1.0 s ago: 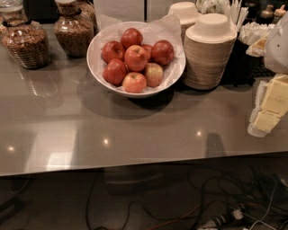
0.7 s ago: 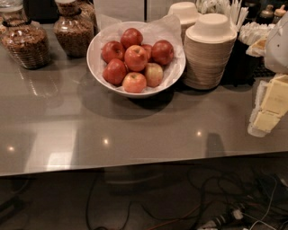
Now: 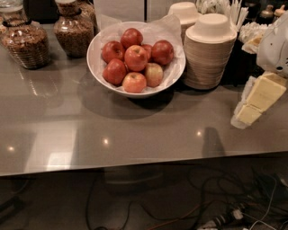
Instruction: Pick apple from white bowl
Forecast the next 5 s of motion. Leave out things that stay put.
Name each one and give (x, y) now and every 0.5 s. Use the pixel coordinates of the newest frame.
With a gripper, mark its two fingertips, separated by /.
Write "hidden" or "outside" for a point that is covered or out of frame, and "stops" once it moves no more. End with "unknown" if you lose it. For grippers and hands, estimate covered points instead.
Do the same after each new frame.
robot gripper with yellow fingers: (238, 125)/(244, 49) (201, 98)/(224, 34) (172, 74)/(193, 19) (152, 61)/(170, 11) (149, 64)/(170, 13) (133, 67)/(149, 29) (128, 71)/(140, 37) (126, 74)/(139, 40) (127, 74)/(140, 40) (129, 73)/(141, 44) (129, 74)/(140, 48)

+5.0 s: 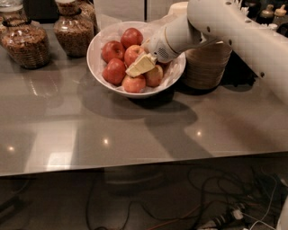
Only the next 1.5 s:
red-yellow apple: (135, 58) (136, 57) (140, 53) (144, 48)
robot gripper with yellow fingers: (129, 74)/(140, 48) (130, 73)/(141, 48) (135, 68)/(146, 43) (139, 63)/(150, 38)

